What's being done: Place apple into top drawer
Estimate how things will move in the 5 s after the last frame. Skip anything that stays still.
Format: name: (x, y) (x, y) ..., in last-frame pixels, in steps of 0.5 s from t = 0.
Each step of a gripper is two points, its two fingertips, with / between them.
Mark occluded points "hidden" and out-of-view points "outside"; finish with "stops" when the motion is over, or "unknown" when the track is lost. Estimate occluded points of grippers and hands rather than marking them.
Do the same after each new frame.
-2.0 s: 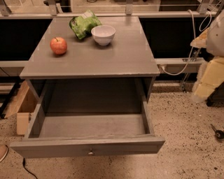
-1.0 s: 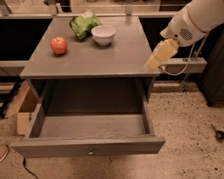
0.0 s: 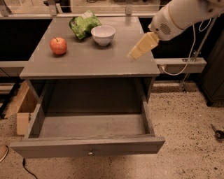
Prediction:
robot gripper: (131, 58)/(149, 27) (110, 48)/(131, 22) (91, 43)/(114, 18) (82, 47)/(105, 23) (73, 52)/(95, 28) (65, 55)/(87, 31) (59, 53)/(81, 30) (55, 52)/(76, 30) (52, 51)/(73, 30) (48, 49)/(67, 31) (44, 48)/(62, 33)

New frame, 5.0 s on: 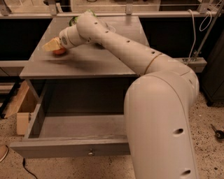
red apple: (58, 46) (56, 47) (61, 47) (68, 48) (70, 48) (68, 54) (68, 66) (76, 88) (81, 104) (83, 106) (87, 109)
robot gripper: (44, 48)/(62, 33) (47, 47)/(56, 39) (51, 48)/(61, 39) (60, 50)/(67, 40) (62, 51)/(69, 40) (60, 58)/(68, 45) (59, 71)/(67, 57) (66, 93)/(76, 78) (71, 110)/(81, 95) (73, 111)/(83, 96) (78, 114)/(87, 100)

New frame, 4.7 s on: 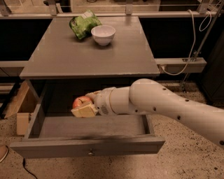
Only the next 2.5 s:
red apple: (83, 106) (89, 109) (93, 108) (94, 108) (95, 111) (95, 113)
robot gripper: (73, 112)/(83, 96) (80, 113)/(89, 100) (85, 112)/(93, 100) (87, 112)/(95, 101) (87, 113)/(99, 100) (87, 115)/(102, 99)

